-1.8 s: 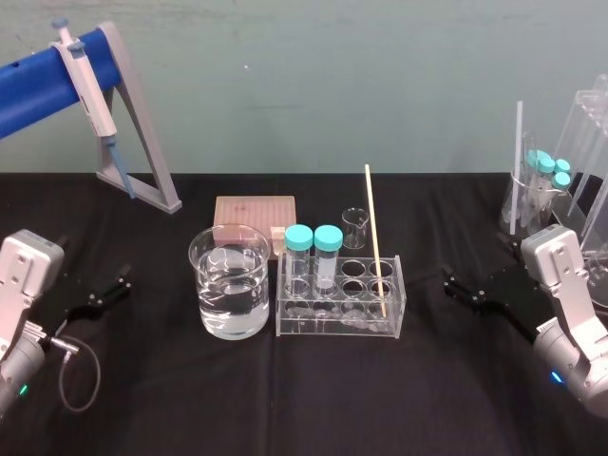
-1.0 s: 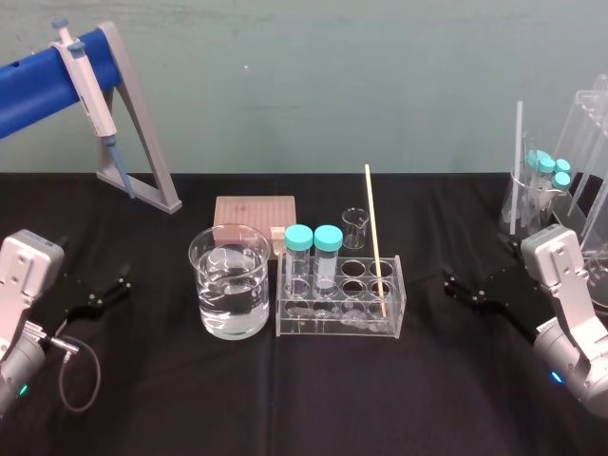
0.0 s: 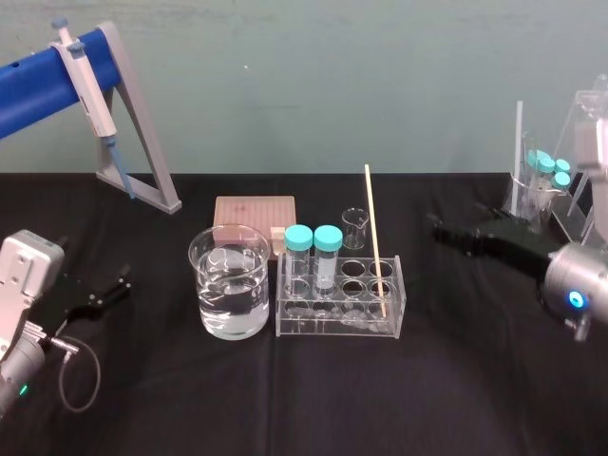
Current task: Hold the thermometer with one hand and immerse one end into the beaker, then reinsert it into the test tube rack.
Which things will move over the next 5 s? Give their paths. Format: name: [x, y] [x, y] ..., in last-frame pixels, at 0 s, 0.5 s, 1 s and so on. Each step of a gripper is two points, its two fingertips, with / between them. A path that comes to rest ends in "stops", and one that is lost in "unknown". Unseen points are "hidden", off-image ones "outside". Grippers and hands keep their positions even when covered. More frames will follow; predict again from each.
thin wooden stick (thermometer): [375, 241] [375, 241] [375, 241] [375, 241] [375, 241] [375, 241] [375, 241] [375, 241] [378, 240] [380, 238] [386, 224]
robot's right gripper: [425, 218]/[470, 209] [382, 192]/[425, 186] [358, 194]/[401, 188] [347, 199]/[391, 191] [342, 202]/[386, 193] [339, 202]/[382, 193] [342, 201]/[379, 193] [353, 199]/[369, 195] [362, 198]/[365, 197] [363, 198]/[367, 197] [365, 192]/[368, 191]

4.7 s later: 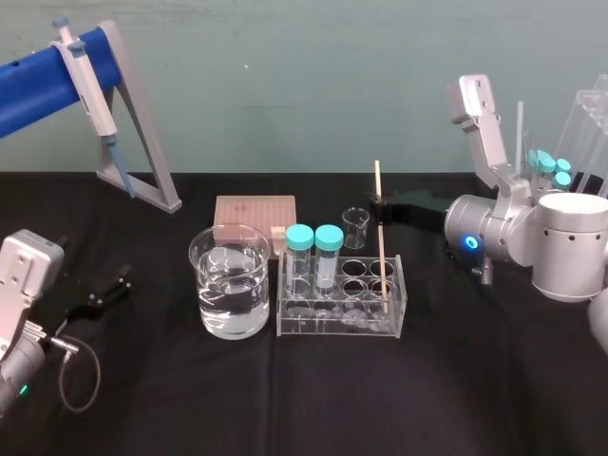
thin wooden stick (thermometer): [381, 237] [389, 216] [397, 195] [403, 165] [386, 130] [339, 102] [283, 120] [240, 154] [225, 180] [219, 184] [215, 188]
robot's right gripper: [364, 195]/[367, 194] [369, 185]/[372, 184] [382, 157]/[385, 156] [389, 127]/[393, 126] [373, 81]/[377, 80] [318, 51]/[322, 49] [255, 68]/[258, 66] [213, 113]/[216, 111] [198, 142]/[201, 140] [193, 146]/[196, 144] [187, 151]/[191, 149]

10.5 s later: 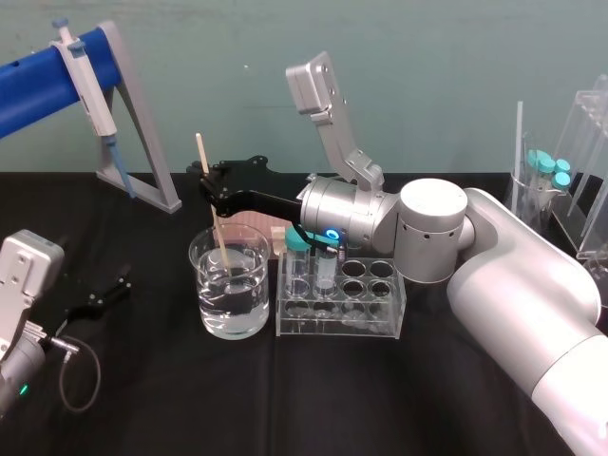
thin wooden stick (thermometer): [215, 205] [215, 205] [219, 197] [229, 178] [263, 158] [314, 139] [381, 142] [406, 173] [388, 192] [383, 206] [378, 220]
robot's right gripper: [187, 171]/[190, 169] [187, 171]/[190, 169] [189, 170]/[192, 168] [202, 146]/[205, 144] [212, 104]/[216, 102] [271, 71]/[275, 68] [365, 96]/[369, 95] [391, 128]/[395, 127] [372, 150]/[375, 149] [366, 166]/[370, 164] [360, 182]/[363, 180]

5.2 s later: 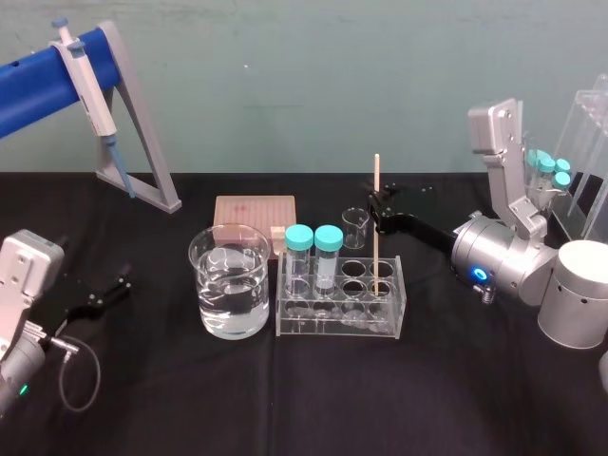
thin wooden stick (thermometer): [376, 225] [376, 228] [375, 231] [375, 233] [374, 233] [371, 241] stops
robot's right gripper: [359, 185]/[363, 184] [359, 190]/[363, 189] [358, 194]/[361, 193] [357, 198]/[360, 196] [357, 198]/[360, 197] [347, 203]/[364, 195] [337, 206]/[374, 189] [335, 206]/[376, 187] [348, 169]/[393, 153] [395, 163]/[444, 155] [409, 190]/[458, 186]

